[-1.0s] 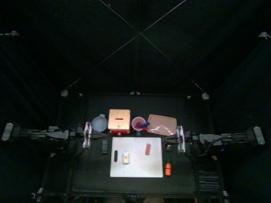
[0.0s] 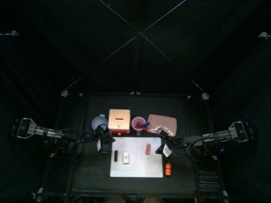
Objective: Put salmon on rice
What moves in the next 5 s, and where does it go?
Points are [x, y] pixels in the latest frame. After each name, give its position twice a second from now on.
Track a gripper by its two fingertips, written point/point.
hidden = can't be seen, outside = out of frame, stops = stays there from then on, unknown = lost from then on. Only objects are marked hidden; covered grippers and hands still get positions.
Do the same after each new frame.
robot's right gripper: [156, 153]/[156, 153] [149, 153]/[155, 149] [146, 148]/[153, 145] [144, 152]/[151, 149] [142, 152]/[150, 149] [139, 155]/[147, 151] [142, 155]/[149, 152] [142, 155]/[150, 152] [144, 155]/[152, 151] [145, 155]/[150, 152] [135, 157]/[140, 155]

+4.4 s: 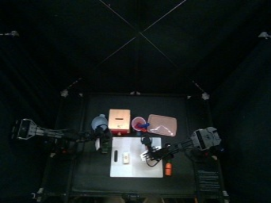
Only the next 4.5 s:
robot's right gripper: [144, 155]/[151, 152] [138, 156]/[144, 154] [128, 162]/[134, 159] [124, 162]/[130, 160] [124, 163]/[130, 160] [123, 163]/[129, 161] [123, 163]/[129, 161] [121, 163]/[129, 160] [124, 160]/[127, 159] [124, 160]/[126, 159]

